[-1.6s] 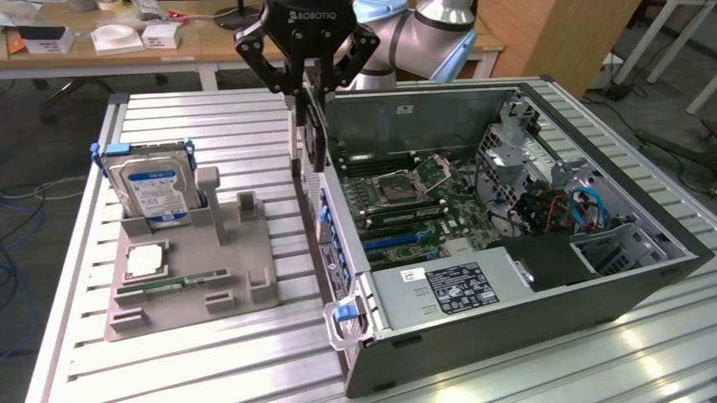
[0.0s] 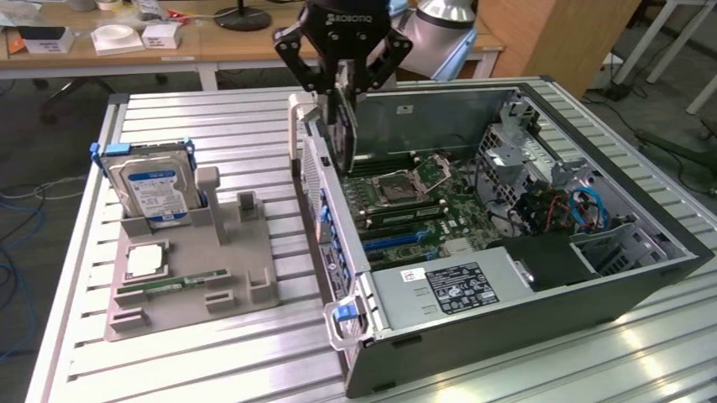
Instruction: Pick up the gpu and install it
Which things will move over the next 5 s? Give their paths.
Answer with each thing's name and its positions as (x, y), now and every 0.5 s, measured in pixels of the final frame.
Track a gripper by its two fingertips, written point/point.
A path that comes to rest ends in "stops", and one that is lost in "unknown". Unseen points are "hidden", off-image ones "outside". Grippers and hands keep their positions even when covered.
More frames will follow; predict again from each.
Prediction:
graphics card: (345, 125) (364, 124) (383, 123) (402, 121) (420, 120) (436, 118) (451, 116) (465, 114) (476, 113) stops
gripper: (343, 122)/(328, 123) (362, 121)/(347, 122) (381, 120)/(366, 121) (398, 119)/(385, 120) (416, 118)/(403, 119) (433, 117)/(420, 118) (449, 116)/(437, 117) (465, 115)/(453, 116) (480, 114)/(469, 115) stops

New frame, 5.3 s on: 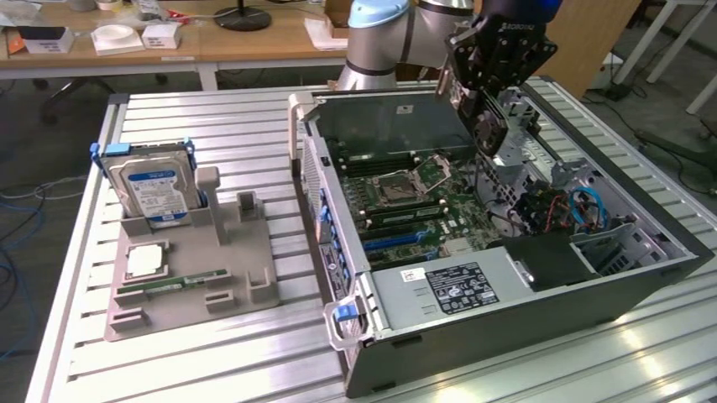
graphics card: (477, 112) (476, 111) (476, 110) (475, 110) (473, 109) (472, 109) (470, 108) (468, 108) stops

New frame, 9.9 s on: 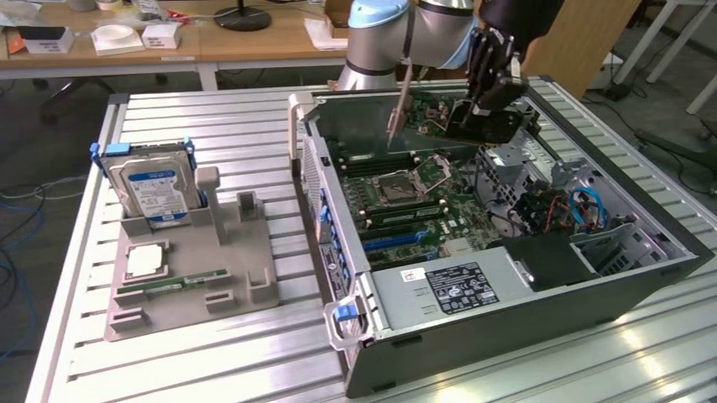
graphics card: (457, 116) (459, 120) (461, 122) (462, 124) (462, 124) (461, 124) (458, 126) (456, 127) (456, 127) (454, 128) (450, 130)

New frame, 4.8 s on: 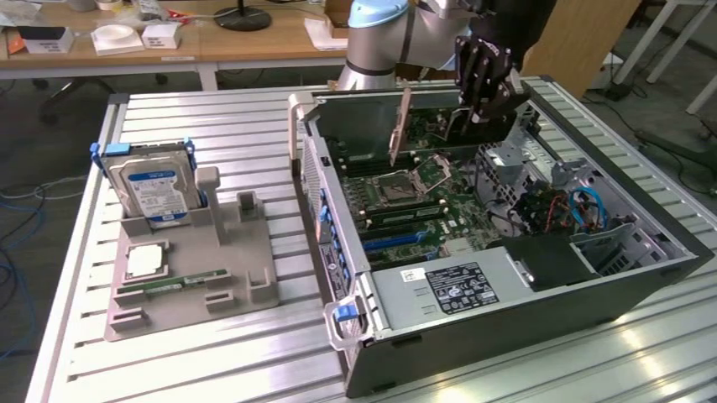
graphics card: (453, 129) (446, 133) (439, 137) (432, 140) (425, 144) (423, 148) (420, 152) (417, 157) (414, 162) (411, 169) (408, 176)
gripper: (462, 126)/(468, 134) (456, 129)/(461, 137) (452, 132)/(457, 140) (441, 137)/(447, 145) (435, 141)/(440, 150) (433, 147)/(438, 155) (432, 151)/(438, 160) (427, 156)/(433, 164) (423, 161)/(429, 170) (420, 167)/(426, 176) (418, 172)/(423, 181)

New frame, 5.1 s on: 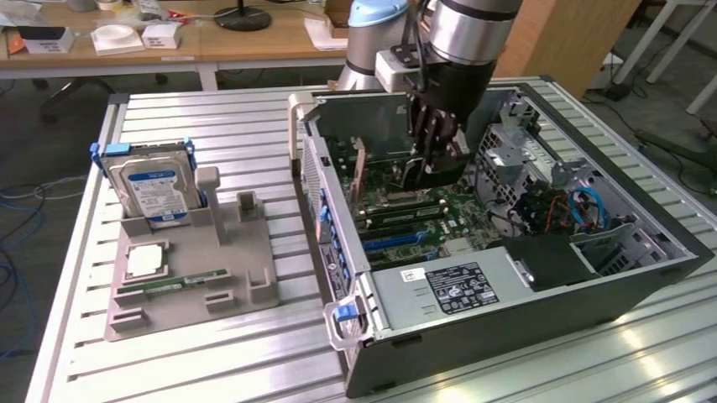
graphics card: (408, 176) (406, 182) (405, 187) (404, 191) (404, 194) (404, 196) (404, 199) (403, 202) (403, 205) stops
gripper: (418, 174)/(423, 182) (415, 180)/(421, 188) (414, 184)/(419, 193) (412, 191)/(418, 199) (412, 194)/(417, 203) (412, 195)/(417, 204) (411, 199)/(416, 207) (411, 202)/(416, 210) (411, 205)/(416, 214) (411, 209)/(416, 218) (410, 211)/(415, 220)

